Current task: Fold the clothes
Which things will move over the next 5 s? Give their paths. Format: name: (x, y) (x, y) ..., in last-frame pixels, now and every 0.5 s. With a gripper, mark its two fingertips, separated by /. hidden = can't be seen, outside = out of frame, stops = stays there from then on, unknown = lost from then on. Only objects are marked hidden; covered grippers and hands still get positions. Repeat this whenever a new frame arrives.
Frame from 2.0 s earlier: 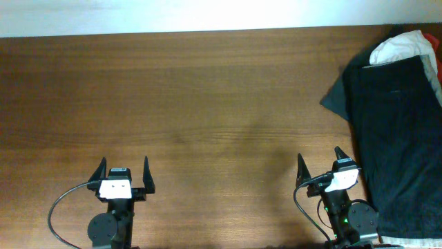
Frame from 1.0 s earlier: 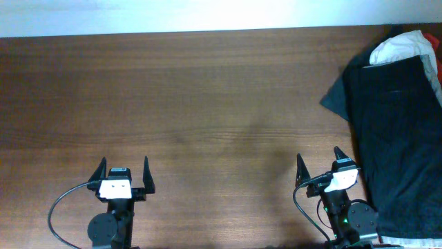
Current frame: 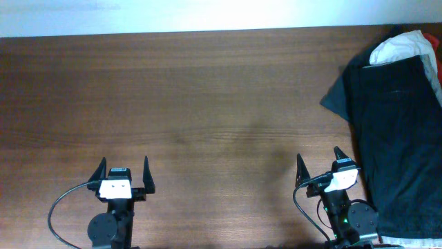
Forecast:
black shorts: (403, 147) (403, 147) (403, 147) (403, 147) (403, 147) (403, 147) (403, 147) (403, 147) (403, 145) (276, 137) (236, 136)
robot's right gripper: (299, 155)/(334, 147) (299, 155)/(334, 147) (299, 155)/(334, 147) (289, 159)/(324, 144) (308, 136)/(348, 127) (322, 96)/(359, 97) (340, 89)/(372, 92) (345, 83)/(375, 81) (363, 76)/(363, 76) (185, 87)/(186, 87) (260, 99)/(293, 101)

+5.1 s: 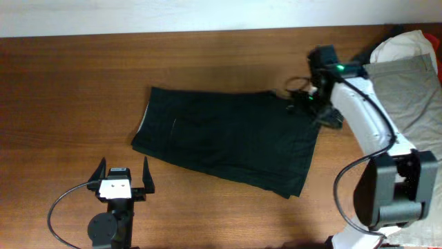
black shorts: (232, 136) (226, 135) (226, 128) (235, 115) (235, 115) (235, 115) (235, 115) (235, 115) (220, 117) (196, 111) (196, 103)
robot's left gripper: (102, 159)/(141, 157) (102, 159)/(141, 157) (102, 159)/(141, 157) (102, 159)/(141, 157) (101, 160)/(140, 157) (125, 138)/(166, 157) (144, 94)/(175, 102) (134, 130)/(159, 122) (158, 124)/(158, 124) (102, 74)/(102, 74) (198, 91)/(198, 91)
robot's right gripper: (287, 112)/(319, 120) (295, 137)/(320, 149) (298, 98)/(298, 98) (305, 80)/(333, 96) (321, 156)/(353, 168) (329, 147)/(356, 164) stops

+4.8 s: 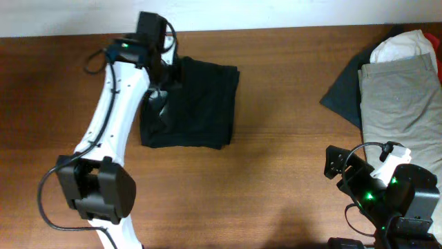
black shorts: (189, 104) (207, 102) (207, 102) (207, 101) (203, 100) (154, 87) (104, 75) (73, 67) stops
robot's left gripper: (171, 79)/(171, 79) (215, 91)/(218, 91) (204, 76)/(220, 78) (242, 123)/(242, 123) (159, 98)/(182, 91) (135, 85)/(135, 85) (42, 121)/(42, 117) (63, 91)/(66, 83) (55, 122)/(71, 95) (58, 161)/(80, 122) (64, 193)/(105, 172)

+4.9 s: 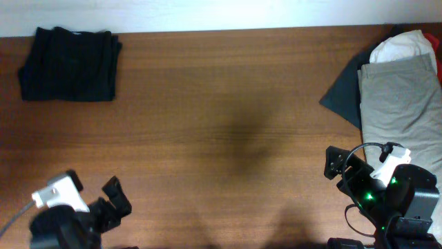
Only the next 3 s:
robot's left gripper: (73, 196)/(113, 175) (90, 166)/(127, 155) (97, 161)/(137, 156) stops
robot's right gripper: (329, 147)/(356, 165) (329, 147)/(356, 165) (329, 147)/(356, 165) (332, 150)/(360, 169) (324, 150)/(350, 162) (327, 145)/(358, 153) (320, 148)/(357, 150)

